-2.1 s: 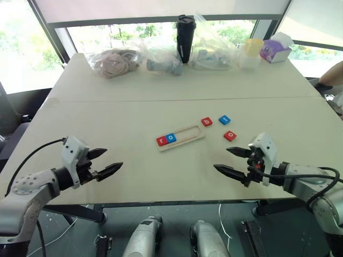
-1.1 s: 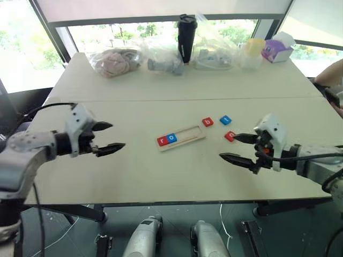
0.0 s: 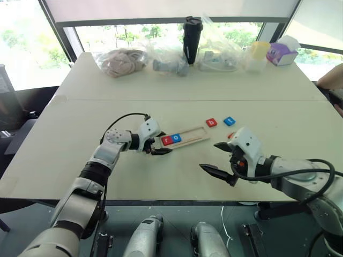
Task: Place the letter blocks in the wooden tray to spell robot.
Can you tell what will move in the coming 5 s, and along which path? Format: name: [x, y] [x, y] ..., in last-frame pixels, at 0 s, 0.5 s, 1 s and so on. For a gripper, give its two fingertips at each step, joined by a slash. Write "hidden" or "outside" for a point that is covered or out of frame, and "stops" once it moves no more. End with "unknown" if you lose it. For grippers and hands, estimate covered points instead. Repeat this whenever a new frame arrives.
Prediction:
wooden tray: [184, 138] [180, 146] [171, 161] stops
red letter r block: [167, 140] [163, 146] [153, 159] [150, 161] stops
blue letter o block: [176, 138] [173, 144] [164, 159] [161, 160] stops
red letter b block: [211, 123] [209, 122] [209, 122] [205, 122] [206, 121] [207, 123] [223, 135] [221, 157] [219, 161] [213, 160] [198, 157]
blue letter t block: [229, 121] [227, 121] [227, 121] [222, 119] hidden hidden [224, 119] stops
left gripper: [166, 134]/[173, 150] [162, 138]/[166, 157] [153, 151]/[153, 171] [141, 145]/[145, 167] [129, 117]/[143, 136] [132, 122]/[146, 140] [147, 130]/[158, 150] [154, 145]/[161, 168] [153, 148]/[158, 173] [149, 150]/[153, 175] [142, 151]/[147, 176]
right gripper: [213, 145]/[199, 164] [217, 147]/[203, 166] [222, 142]/[207, 159] [222, 122]/[205, 135] [208, 115]/[196, 123] [208, 117]/[202, 124] [225, 130]/[217, 135] [226, 149]/[217, 155] [233, 142]/[221, 158] [223, 149]/[217, 169] [205, 148]/[202, 165]

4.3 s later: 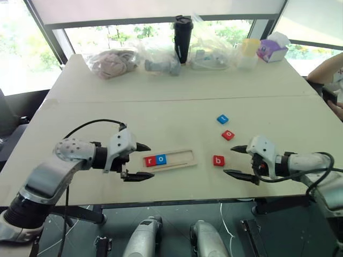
red letter b block: [219, 161] [204, 158] [189, 156] [176, 157] [171, 157] [169, 158] stops
left gripper: [151, 149]/[155, 175] [145, 151]/[149, 176] [138, 152]/[144, 177] [133, 155]/[140, 179] [132, 154]/[140, 177] [132, 151]/[141, 174] [133, 150]/[142, 173] [133, 149]/[142, 172] [134, 149]/[143, 171] [135, 148]/[144, 171] [145, 141]/[155, 164]
right gripper: [230, 149]/[223, 171] [212, 148]/[208, 167] [194, 148]/[192, 163] [178, 150]/[179, 162] [174, 150]/[175, 162] [171, 151]/[172, 163] [168, 146]/[170, 163] [166, 135]/[168, 158] [163, 131]/[163, 154] [161, 126]/[158, 149] [184, 111]/[174, 129]

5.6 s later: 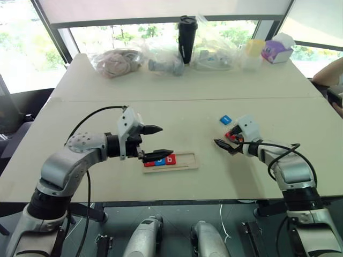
red letter o block: [231, 135] [231, 135] [232, 134] [228, 142] [221, 155] [217, 163] [217, 163] [215, 161] [210, 155] [196, 151] [182, 157]
left gripper: [163, 129]/[174, 152] [161, 132]/[171, 154] [159, 135]/[169, 157] [158, 139]/[167, 162] [158, 143]/[166, 166] [156, 145]/[163, 168] [153, 146]/[161, 170] [152, 146]/[160, 169] [148, 147]/[156, 170] [142, 150]/[150, 173] [143, 151]/[151, 175]
right gripper: [229, 131]/[214, 140] [233, 132]/[221, 139] [236, 133]/[228, 138] [237, 135]/[225, 144] [236, 142]/[221, 156] [243, 143]/[233, 166] [223, 144]/[222, 168] [214, 146]/[214, 167] [210, 149]/[210, 162] [198, 145]/[197, 157] [184, 152]/[184, 163]

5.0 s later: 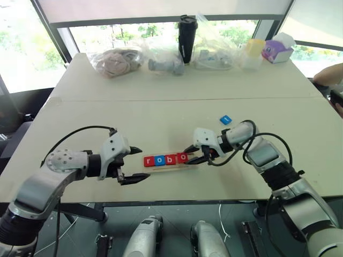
blue letter t block: [226, 120] [226, 120] [226, 120] [226, 120] [224, 119] [221, 119] [228, 154] [221, 157] [221, 157] [215, 154] [205, 149]
left gripper: [143, 151]/[151, 175] [143, 150]/[151, 174] [143, 150]/[151, 173] [149, 140]/[158, 163] [153, 127]/[164, 150] [153, 127]/[164, 148] [156, 134]/[165, 158] [157, 140]/[164, 163] [155, 150]/[159, 177] [153, 150]/[157, 177] [149, 150]/[154, 176]
right gripper: [184, 152]/[184, 163] [181, 147]/[183, 170] [192, 126]/[190, 148] [218, 116]/[209, 131] [229, 113]/[218, 124] [226, 116]/[219, 124] [228, 148]/[223, 157] [218, 153]/[205, 163] [232, 143]/[226, 167] [219, 143]/[216, 162] [208, 142]/[207, 155]

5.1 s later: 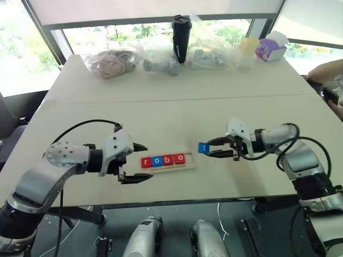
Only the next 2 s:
blue letter t block: [204, 148] [193, 151] [190, 156] stops
left gripper: [148, 149]/[153, 176] [148, 151]/[154, 176] [148, 151]/[155, 177] [146, 149]/[154, 173] [142, 145]/[151, 168]
right gripper: [206, 142]/[205, 154] [196, 146]/[195, 157] [192, 150]/[192, 162] [191, 140]/[190, 155] [193, 121]/[189, 141]

